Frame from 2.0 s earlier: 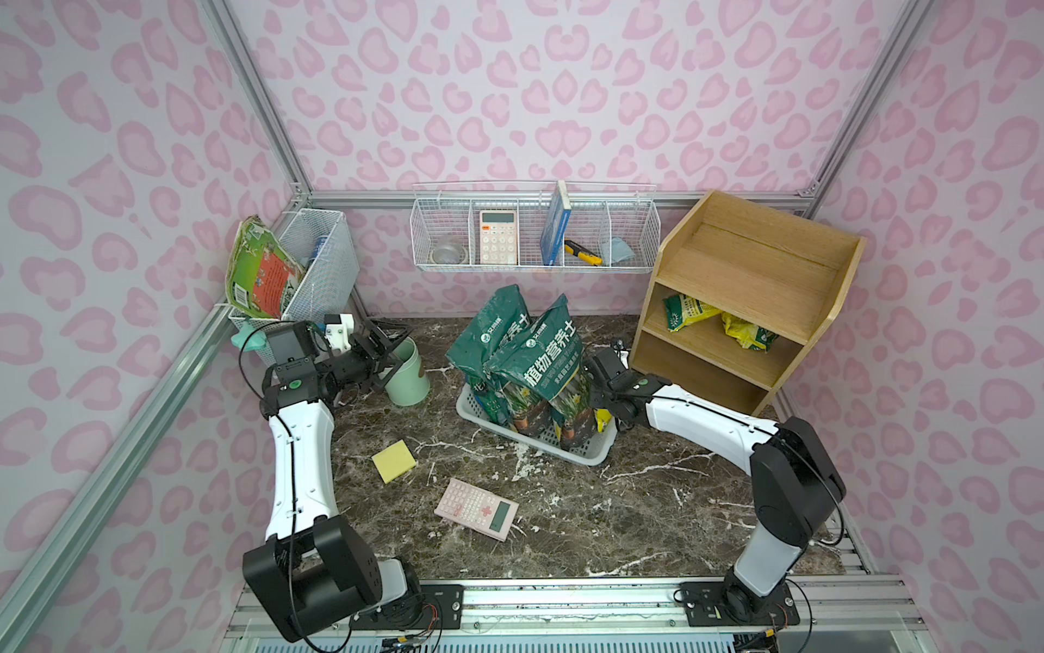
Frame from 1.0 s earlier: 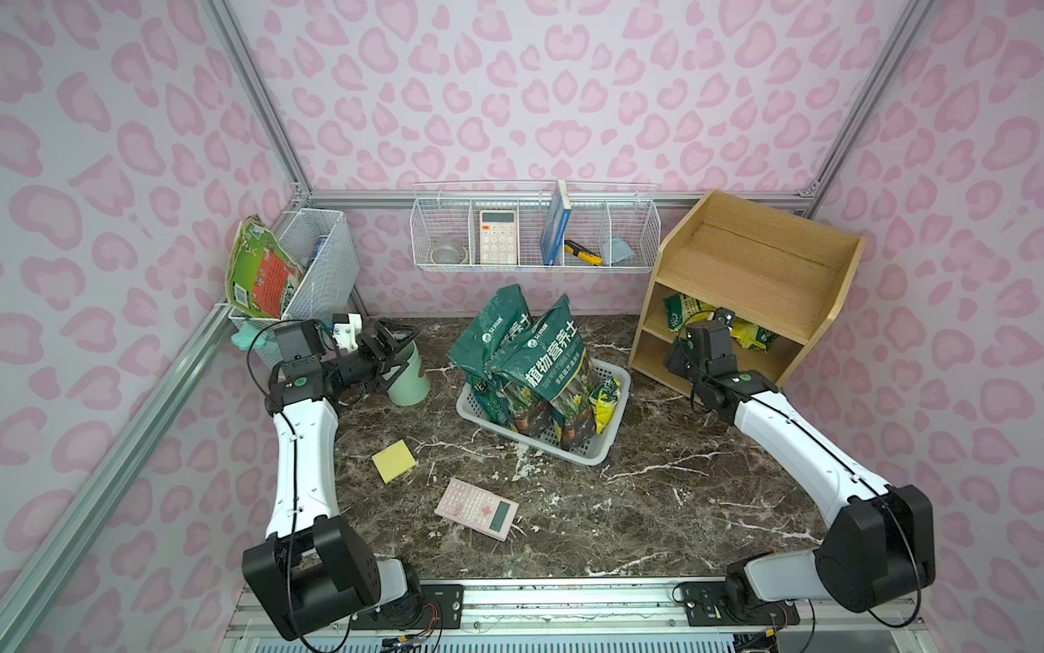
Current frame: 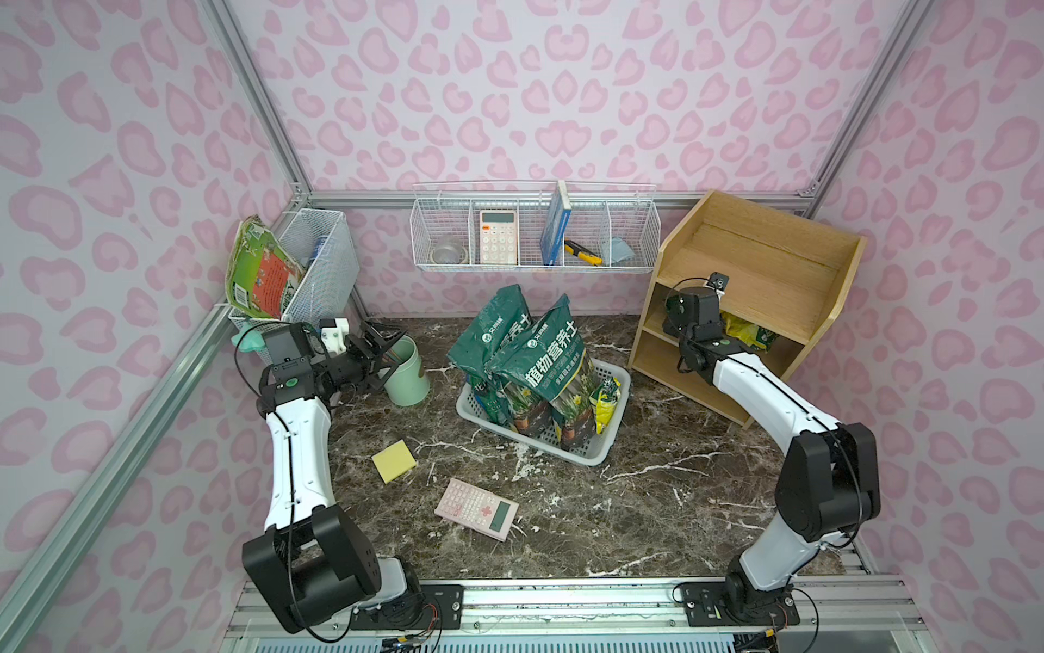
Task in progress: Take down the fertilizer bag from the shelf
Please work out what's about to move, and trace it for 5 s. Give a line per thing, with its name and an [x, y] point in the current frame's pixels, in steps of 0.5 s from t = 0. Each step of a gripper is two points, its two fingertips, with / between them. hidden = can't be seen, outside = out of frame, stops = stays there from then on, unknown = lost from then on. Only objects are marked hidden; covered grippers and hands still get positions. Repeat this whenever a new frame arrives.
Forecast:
robot's right gripper: [678, 311]/[704, 322] [670, 317]/[699, 328] [675, 320]/[708, 322] [671, 330]/[695, 325] [663, 333]/[690, 327] [667, 333]/[682, 329] [680, 326]/[699, 322] [677, 323]/[697, 319] [690, 319]/[692, 319] [665, 316]/[667, 316] [644, 340]/[645, 340]

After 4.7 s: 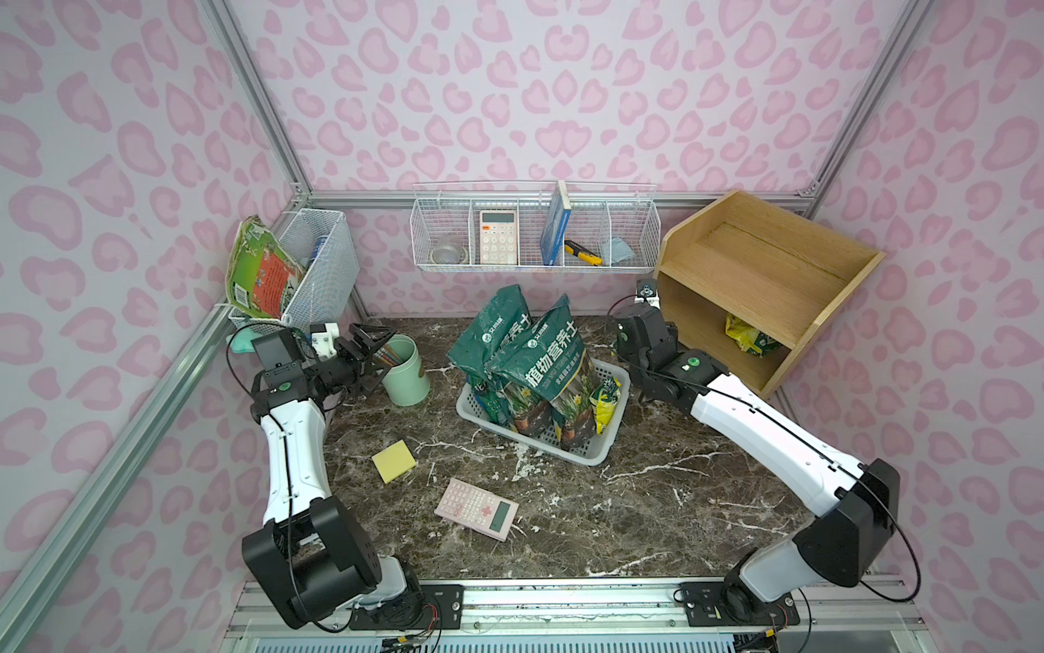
green and yellow fertilizer bag: hidden hidden [582, 408] [580, 415] [579, 423] [584, 428] [580, 432] [578, 433] [582, 431] stops
robot's left gripper: [389, 364]/[394, 330] [389, 364]/[394, 329] [391, 364]/[396, 329] [391, 365]/[397, 330] [391, 366]/[397, 331] [392, 365]/[398, 331] [393, 365]/[398, 330] [393, 365]/[399, 330] [395, 365]/[401, 330] [403, 366]/[410, 332] [411, 367]/[421, 333]
robot's right gripper: [646, 324]/[647, 323] [638, 350]/[640, 350] [608, 382]/[609, 382] [586, 400]/[588, 400] [581, 413]/[582, 412] [597, 403]/[598, 402] [585, 410]/[586, 409] [585, 411]/[587, 410] [605, 392]/[638, 389] [669, 341]/[696, 344] [690, 351]/[711, 348]

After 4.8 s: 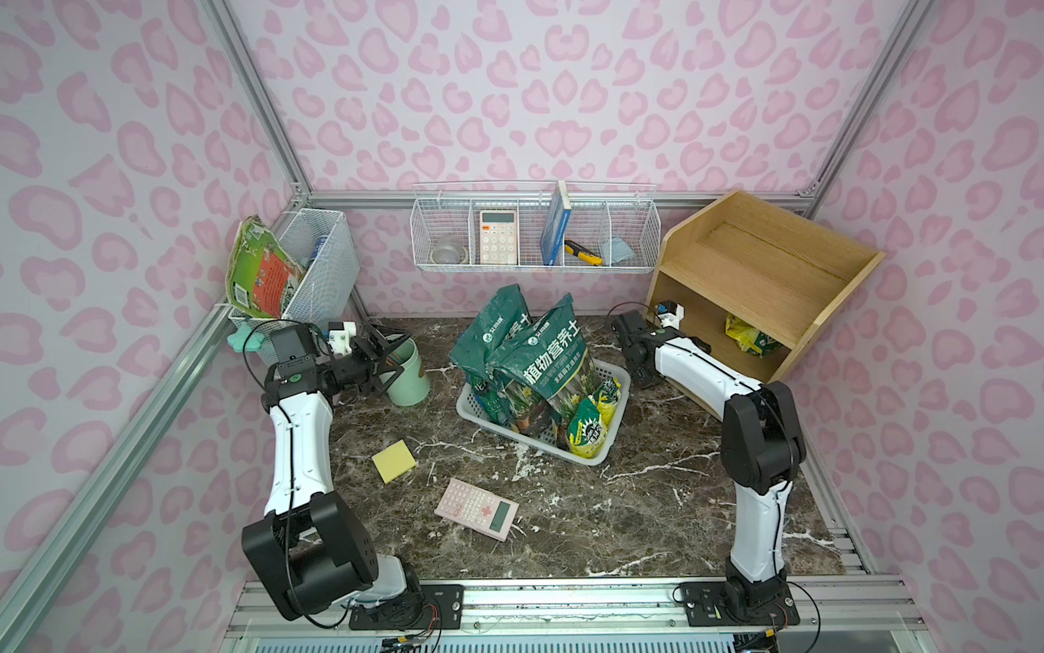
yellow fertilizer bag: [750, 335] [750, 335] [753, 335] [755, 336] [752, 335] hidden hidden [560, 385] [513, 397] [526, 401] [510, 393]
robot's left gripper: [403, 367]/[411, 333] [410, 369]/[422, 336] [411, 371]/[423, 337] [402, 371]/[413, 336] [398, 368]/[406, 333] [407, 367]/[418, 334] [404, 369]/[414, 335] [403, 368]/[413, 334] [407, 380]/[418, 343] [388, 409]/[391, 369] [386, 404]/[391, 365]
robot's right gripper: [688, 350]/[708, 348] [695, 341]/[718, 338] [721, 344]/[745, 338] [722, 336]/[746, 331] [726, 331]/[727, 331] [660, 333]/[662, 333] [628, 361]/[630, 361] [580, 380]/[582, 380] [534, 391]/[536, 391] [553, 397]/[554, 397] [518, 386]/[520, 386]

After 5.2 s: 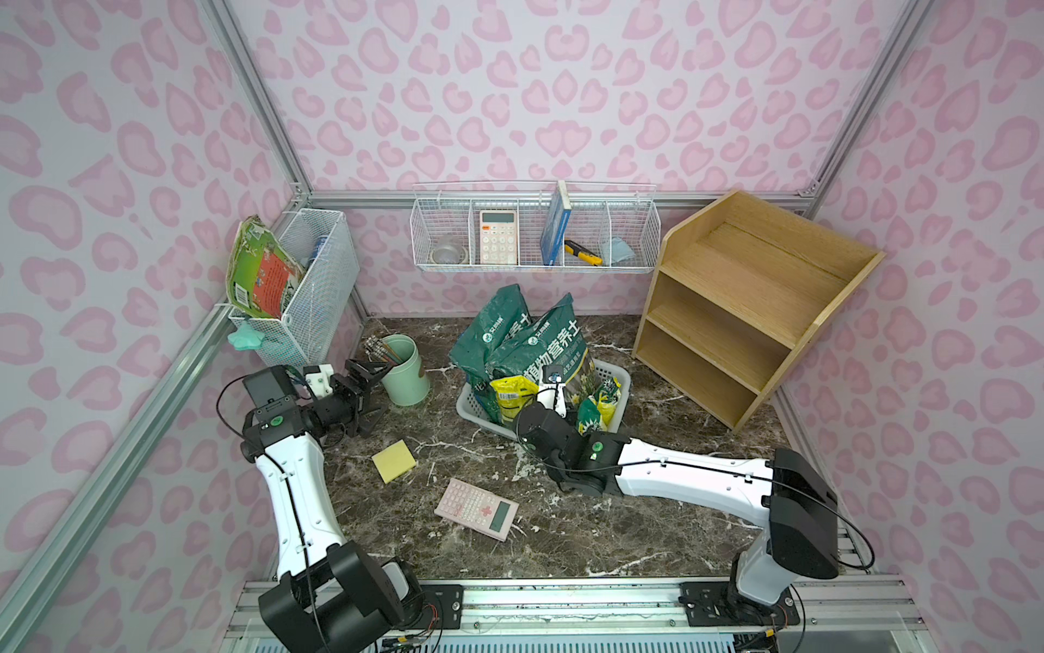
yellow fertilizer bag: [516, 397] [529, 411] [538, 421] stops
robot's left gripper: [386, 404]/[391, 365] [386, 404]/[391, 365] [389, 405]/[415, 373] [394, 409]/[422, 380] [359, 430]/[387, 401] [346, 439]/[377, 408] [341, 438]/[373, 408] [364, 451]/[392, 422] [371, 436]/[398, 416] [403, 398]/[439, 391] [398, 405]/[437, 397]
robot's right gripper: [534, 398]/[536, 397] [554, 425]/[555, 425] [530, 417]/[581, 414] [677, 389]/[722, 419] [673, 389]/[721, 409] [658, 390]/[722, 398] [652, 422]/[702, 408] [698, 412]/[745, 415] [687, 402]/[730, 401] stops

